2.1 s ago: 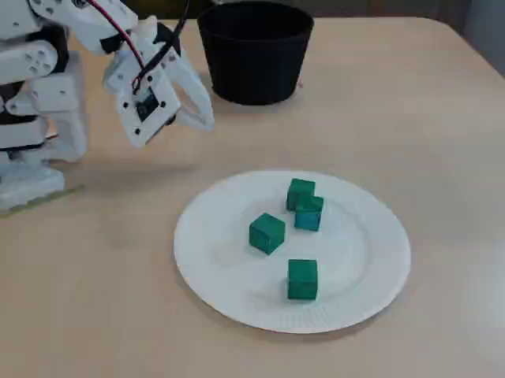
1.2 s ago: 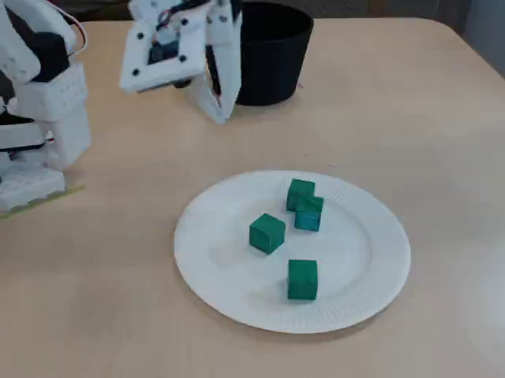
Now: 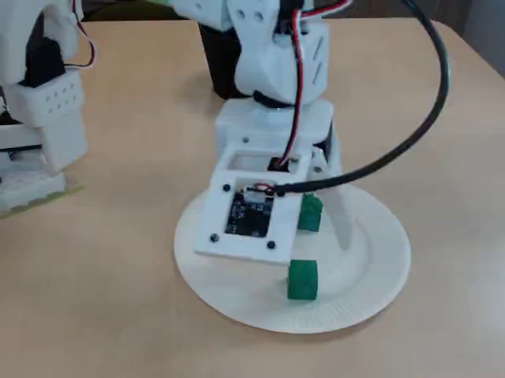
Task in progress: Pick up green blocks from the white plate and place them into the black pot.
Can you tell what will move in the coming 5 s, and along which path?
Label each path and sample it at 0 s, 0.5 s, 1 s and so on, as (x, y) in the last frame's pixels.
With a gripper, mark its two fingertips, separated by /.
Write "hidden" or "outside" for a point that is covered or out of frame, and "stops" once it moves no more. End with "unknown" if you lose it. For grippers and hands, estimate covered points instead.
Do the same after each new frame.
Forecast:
green block: (302, 280) (302, 280) (302, 280) (351, 185) hidden hidden (276, 20) hidden hidden hidden hidden
gripper: (269, 241)/(340, 250) (266, 263)/(338, 276) (276, 289)/(298, 295) (325, 235)/(348, 236) outside (266, 5)/outside (268, 14)/(278, 0) (266, 90)/(266, 90) (201, 170)/(216, 178) (215, 192)/(279, 227) (233, 217)/(287, 248)

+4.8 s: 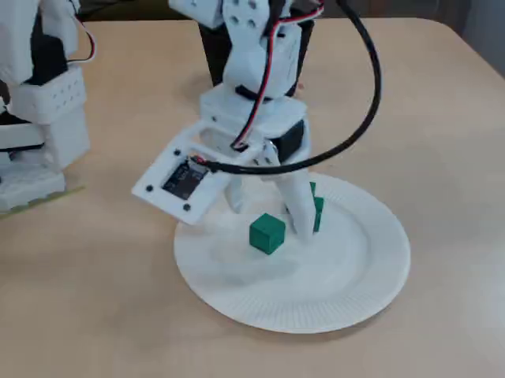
green block: (267, 234) (275, 240) (361, 85) hidden hidden hidden hidden hidden hidden hidden hidden
gripper: (231, 207)/(291, 240) (260, 237)/(276, 247) (361, 89)/(383, 80) outside (264, 7)/outside (264, 25)/(264, 25) (242, 97)/(242, 97) (263, 157)/(317, 150) (268, 180)/(324, 184) (276, 198)/(317, 204) (335, 166)/(354, 163)

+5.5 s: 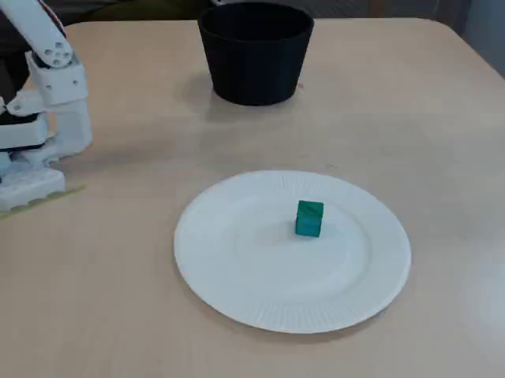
gripper: outside (267, 16)/(274, 2) (271, 12)/(275, 6) (272, 132)/(272, 132) (282, 190)/(342, 183) (287, 218)/(342, 222) (304, 230)/(324, 231) outside outside outside outside

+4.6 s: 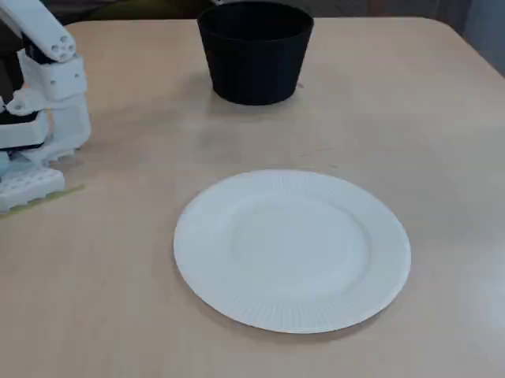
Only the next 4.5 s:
gripper: outside outside outside outside outside (217, 109)/(217, 109) (208, 134)/(208, 134) stops

